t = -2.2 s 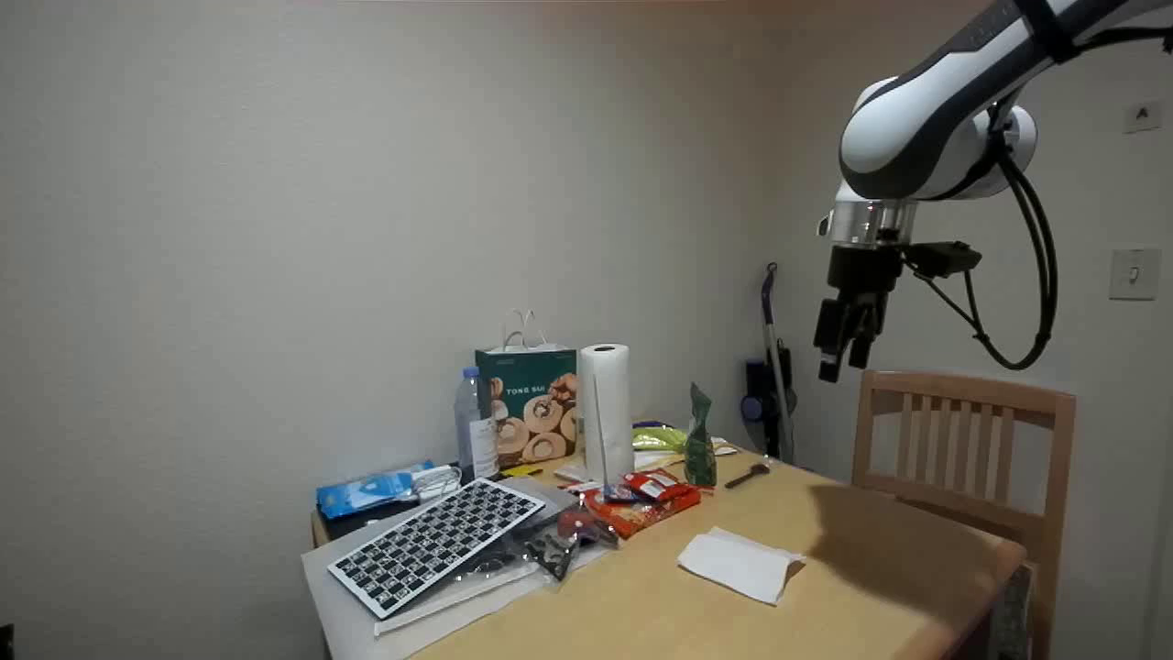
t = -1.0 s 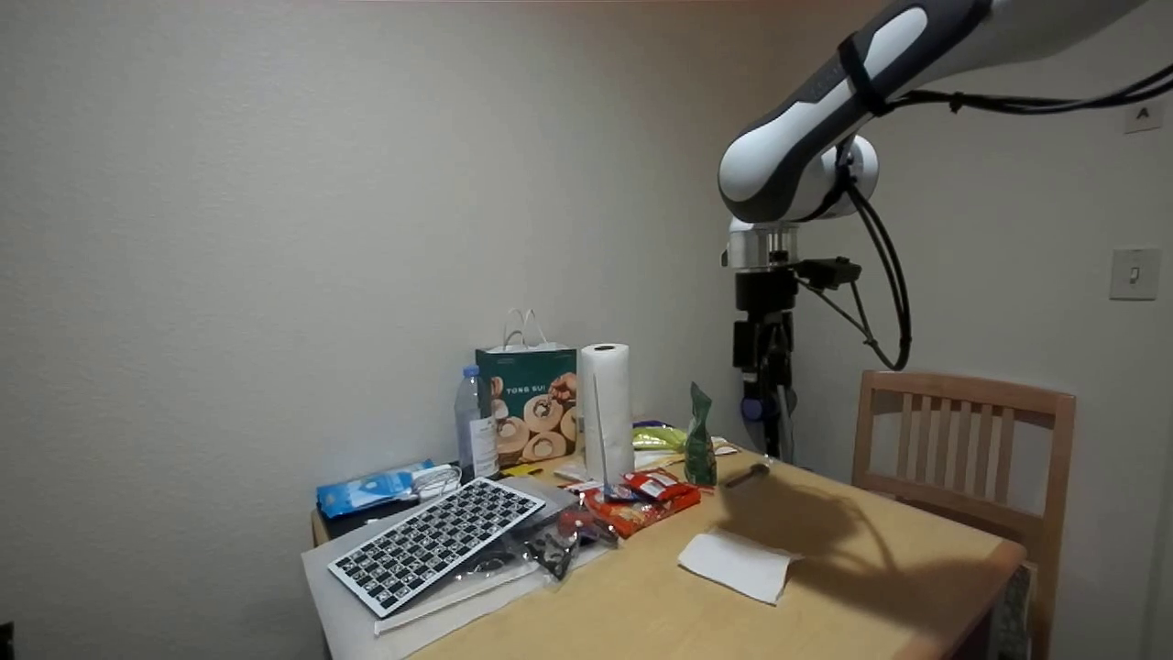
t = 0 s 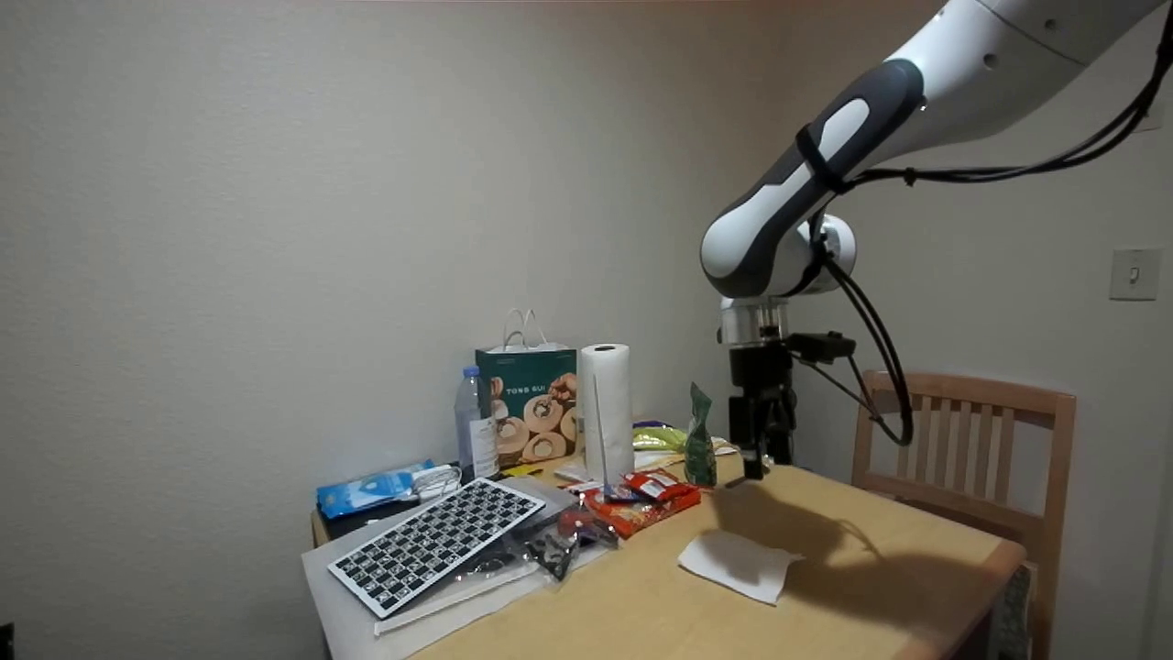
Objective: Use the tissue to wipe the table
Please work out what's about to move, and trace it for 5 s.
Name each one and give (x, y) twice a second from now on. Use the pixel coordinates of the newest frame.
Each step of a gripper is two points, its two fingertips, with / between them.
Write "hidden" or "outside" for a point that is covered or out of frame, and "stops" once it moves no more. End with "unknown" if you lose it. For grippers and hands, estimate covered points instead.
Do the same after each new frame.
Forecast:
white paper tissue: (739, 563) (739, 563) (739, 563) (739, 563) (739, 563) (739, 559) (732, 558) (726, 559) (709, 550) (697, 545) (712, 542)
gripper: (783, 465)/(756, 479) (795, 494)/(768, 510) (781, 494)/(749, 514) (763, 506)/(730, 528) (761, 529)/(726, 552) (764, 551)/(730, 575) (750, 544)/(727, 562) (738, 561)/(732, 566) (725, 556)/(724, 556) (704, 538)/(704, 538) (716, 539)/(715, 540)

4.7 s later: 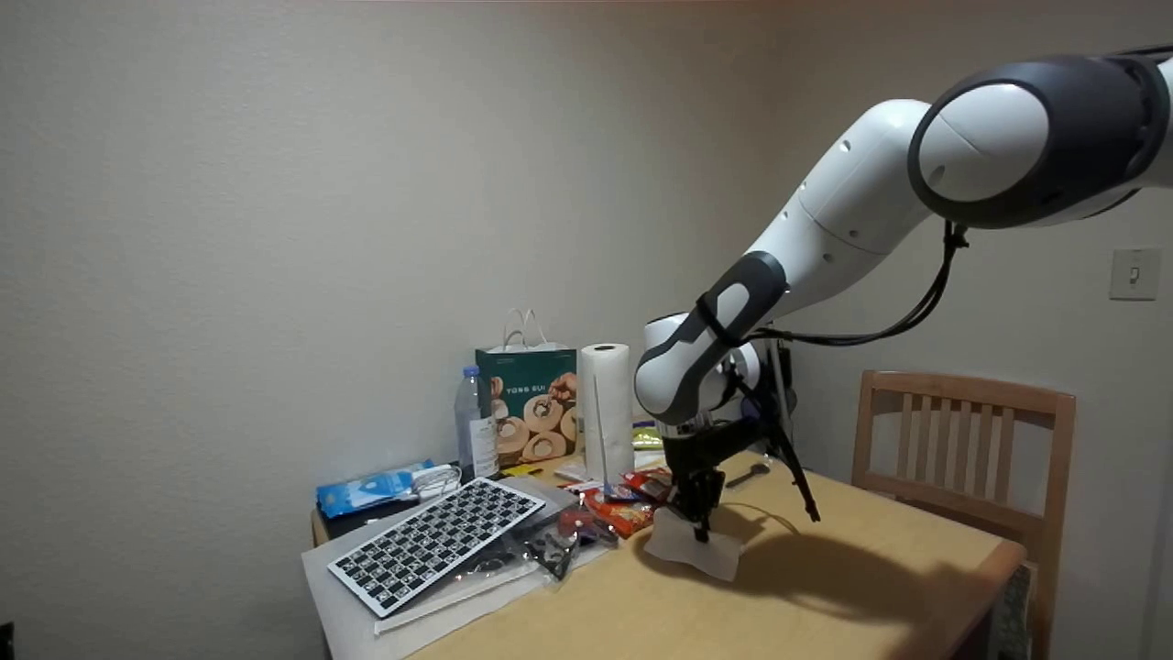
white paper tissue: (695, 544) (720, 540) (748, 533) (764, 524) (802, 516) (803, 497) (800, 496) (783, 500) (761, 505) (742, 509) (732, 513)
gripper: (705, 539)/(704, 539) (732, 542)/(731, 542) (751, 538)/(750, 539) (775, 529)/(774, 529) (817, 520)/(816, 520) (809, 493)/(808, 493) (806, 490)/(805, 490) (784, 497)/(783, 497) (747, 503)/(746, 503) (741, 515)/(741, 516) (724, 523)/(723, 524)

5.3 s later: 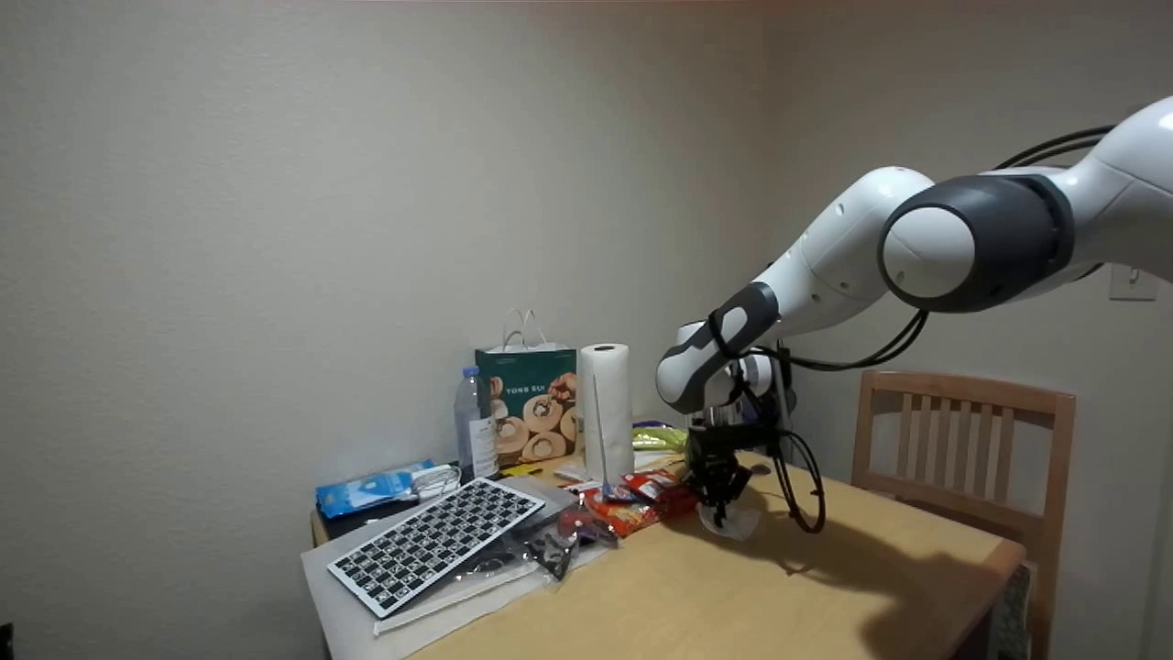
white paper tissue: (726, 515) (708, 530) (689, 545) (676, 558) (682, 562) (684, 570) (695, 584) (710, 574) (725, 564) (744, 552) (781, 532)
gripper: (723, 524)/(722, 524) (681, 555)/(680, 555) (678, 558)/(677, 558) (678, 561)/(678, 561) (683, 564)/(682, 564) (684, 571)/(683, 571) (693, 585)/(692, 585) (699, 577)/(698, 577) (735, 559)/(735, 559) (741, 551)/(740, 550) (789, 531)/(789, 530)

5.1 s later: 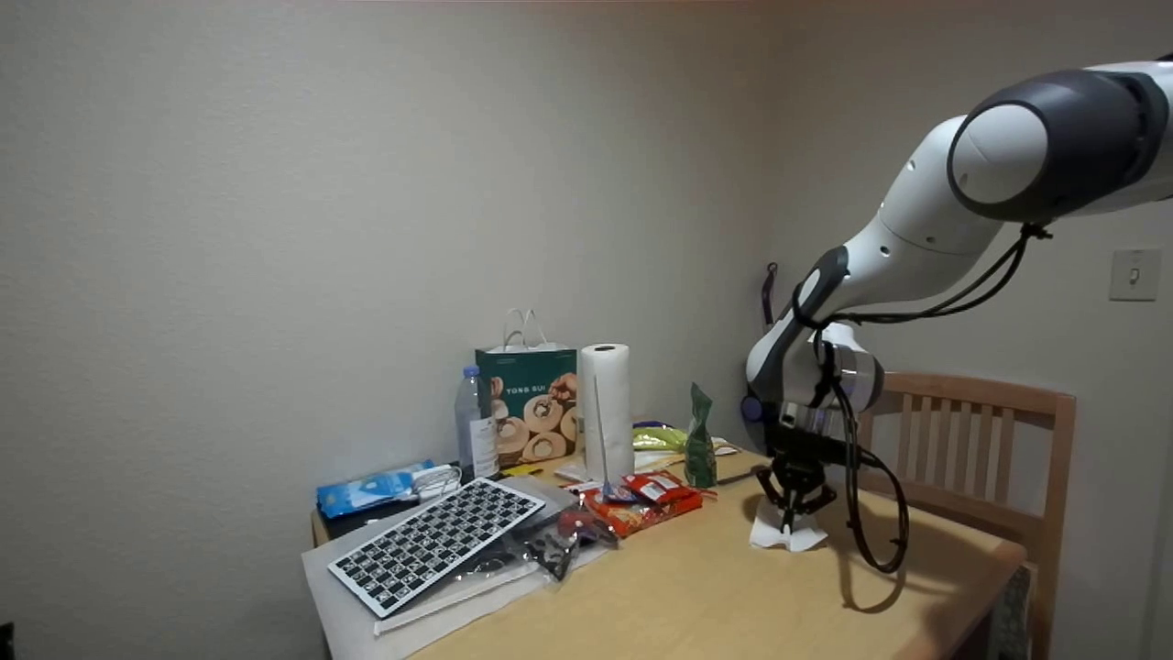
white paper tissue: (786, 530) (791, 523) (810, 515) (832, 506) (849, 501) (818, 507) (792, 520) (765, 533) (749, 541) (737, 550) (723, 563)
gripper: (787, 531)/(786, 531) (791, 526)/(790, 526) (830, 517)/(829, 516) (837, 509)/(836, 508) (860, 504)/(859, 504) (815, 502)/(814, 501) (815, 507)/(814, 507) (776, 527)/(775, 526) (749, 542)/(748, 541) (742, 546)/(740, 546) (718, 564)/(717, 565)

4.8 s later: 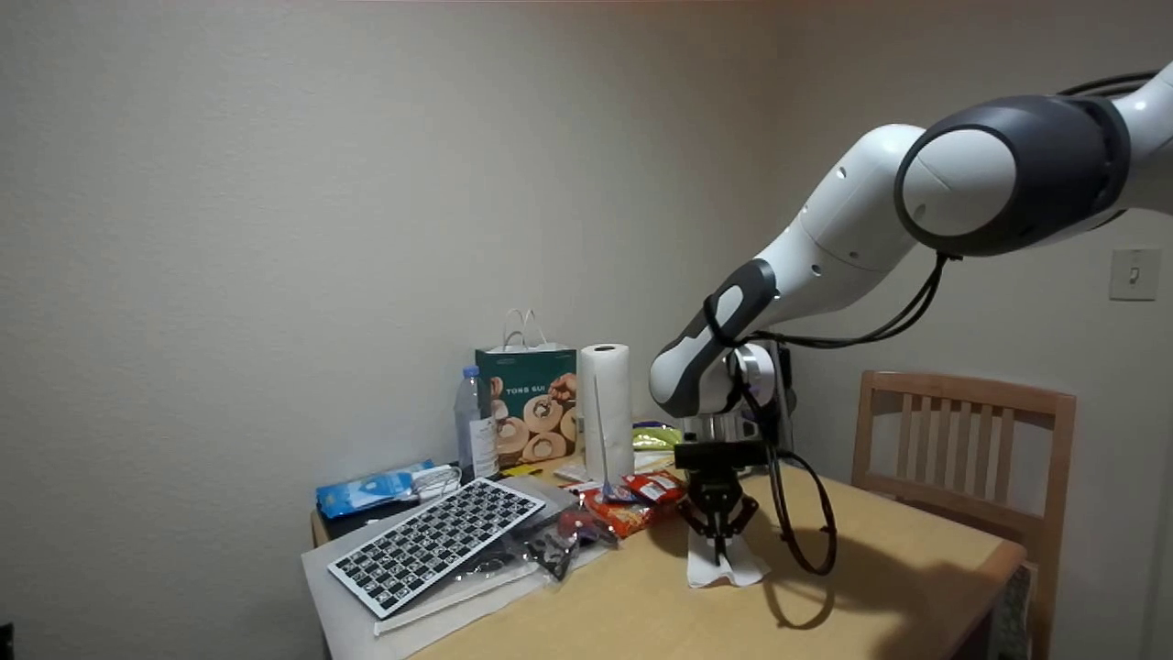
white paper tissue: (722, 561) (724, 566) (726, 570) (737, 583) (752, 578) (804, 569) (822, 556) (839, 543) (853, 529) (876, 513) (849, 518)
gripper: (723, 562)/(722, 562) (721, 563)/(720, 563) (727, 571)/(726, 572) (738, 587)/(736, 587) (751, 581)/(750, 581) (804, 571)/(802, 571) (801, 562)/(799, 562) (855, 537)/(854, 536) (854, 531)/(853, 531) (881, 513)/(880, 513) (856, 517)/(855, 517)

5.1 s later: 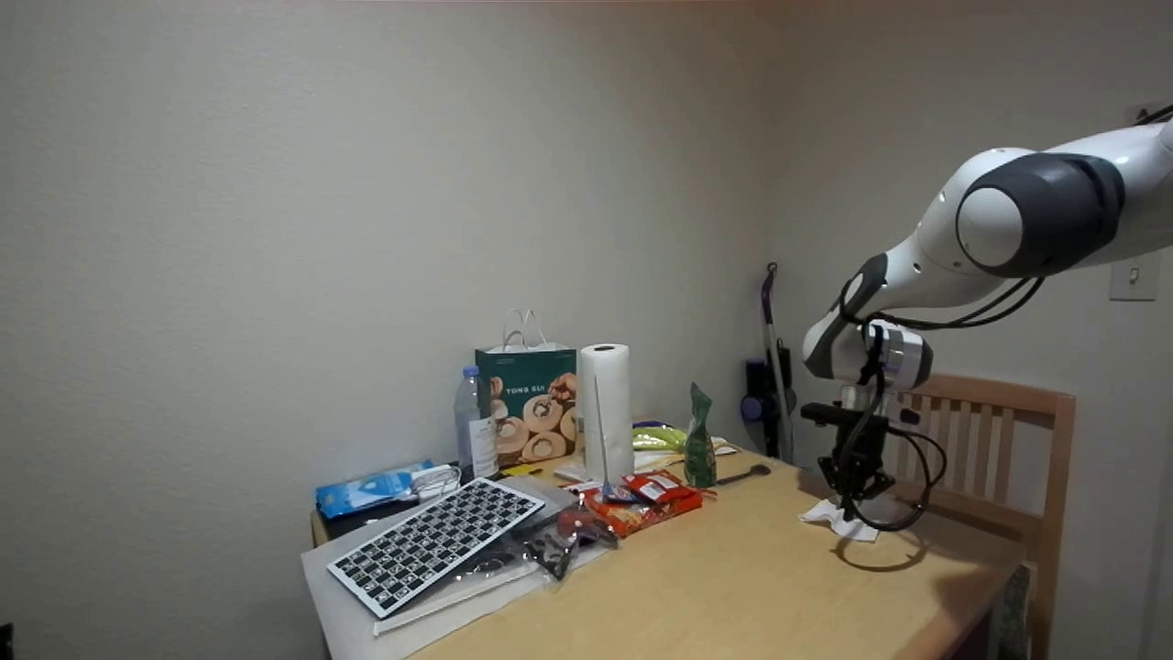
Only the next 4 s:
white paper tissue: (845, 519) (816, 528) (796, 536) (777, 543) (759, 551) (730, 569) (710, 571) (694, 563) (682, 557)
gripper: (849, 519)/(848, 519) (812, 530)/(811, 530) (804, 534)/(803, 534) (767, 550)/(766, 550) (762, 550)/(761, 550) (724, 569)/(723, 569) (724, 575)/(713, 579) (726, 544)/(688, 558) (727, 519)/(670, 535)

